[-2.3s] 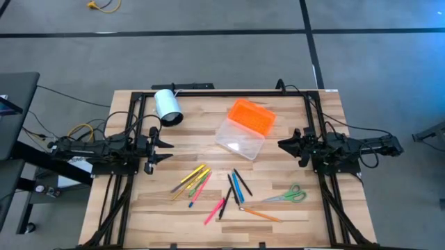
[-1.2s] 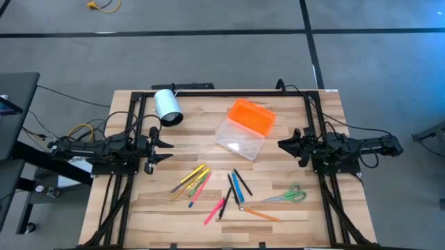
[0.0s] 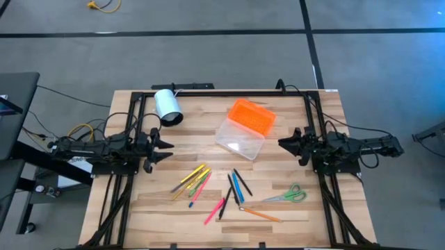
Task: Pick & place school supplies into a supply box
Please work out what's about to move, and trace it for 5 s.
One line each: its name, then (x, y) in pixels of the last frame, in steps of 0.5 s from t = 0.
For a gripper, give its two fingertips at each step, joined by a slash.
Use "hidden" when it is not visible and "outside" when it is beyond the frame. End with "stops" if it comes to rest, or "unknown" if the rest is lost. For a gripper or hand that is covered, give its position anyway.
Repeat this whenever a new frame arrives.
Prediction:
yellow pen: (193, 174) (193, 174) (193, 174) (193, 174) (193, 174) (193, 174) (193, 174) (192, 173) (190, 169) (189, 166) (191, 164)
robot's left gripper: (175, 147)/(174, 153) (171, 148)/(169, 156) (169, 138)/(167, 147) (191, 150)/(190, 158) (192, 160)/(192, 168) (195, 164)/(196, 171) (197, 166)/(198, 173) (197, 163)/(198, 170) (196, 161)/(198, 167) (196, 161)/(196, 162) (198, 161)/(198, 162)
robot's right gripper: (278, 144)/(278, 141) (285, 143)/(284, 139) (293, 136)/(293, 131) (273, 144)/(273, 139) (263, 151)/(263, 147) (258, 156)/(259, 152) stops

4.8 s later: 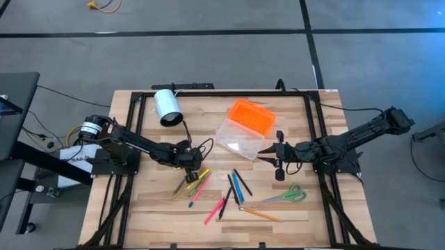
yellow pen: (188, 165) (195, 162) (209, 155) (227, 143) (230, 138) (231, 145) stops
robot's left gripper: (196, 161)/(197, 163) (202, 161)/(202, 162) (222, 153)/(222, 154) (238, 141)/(238, 142) (241, 135)/(241, 138) (240, 136)/(240, 145) (229, 160)/(227, 168) (214, 172)/(212, 182) (209, 170)/(209, 179) stops
robot's right gripper: (257, 158)/(257, 153) (257, 158)/(257, 153) (257, 158)/(257, 153) (257, 158)/(257, 154) (259, 165)/(259, 160) (263, 172)/(262, 168) (254, 178)/(254, 174) (267, 192)/(267, 188) (289, 197)/(289, 192) (297, 196)/(297, 192) (296, 198)/(296, 193)

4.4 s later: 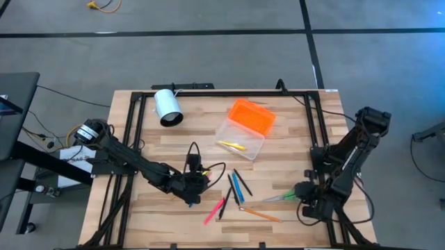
green-handled scissors: (287, 197) (286, 198) (286, 199) (285, 201) (285, 201) (284, 201) (281, 196) (278, 191) stops
orange pencil: (261, 215) (259, 221) (257, 228) (256, 234) (256, 231) stops
robot's right gripper: (297, 197)/(298, 192) (296, 198)/(296, 193) (295, 199)/(296, 189) (294, 197)/(294, 189) (291, 193)/(292, 186) (288, 189)/(289, 182) (290, 188)/(292, 181) (288, 188)/(289, 181) (287, 188)/(286, 181) (287, 188)/(287, 181) (286, 192)/(288, 186)

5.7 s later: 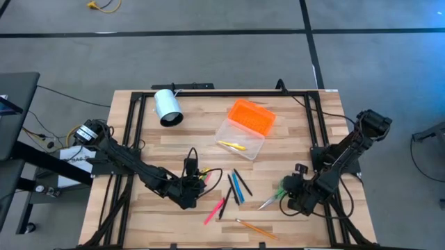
green-handled scissors: (277, 194) (277, 194) (277, 194) (277, 194) (278, 193) (278, 193) (278, 193) (278, 193) (276, 189) (275, 186) (275, 183)

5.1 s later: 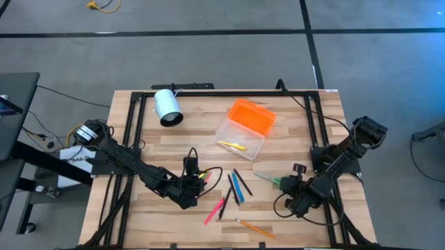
green-handled scissors: (275, 182) (275, 178) (274, 173) (267, 164) (254, 151) (244, 138) (242, 135) (242, 136) (242, 138) (245, 139) (245, 140)
robot's right gripper: (285, 185)/(286, 183) (285, 183)/(285, 181) (283, 180)/(284, 178) (275, 168)/(276, 166) (261, 155)/(262, 152) (249, 142)/(250, 140) (247, 139)/(249, 137) (249, 143)/(250, 141) stops

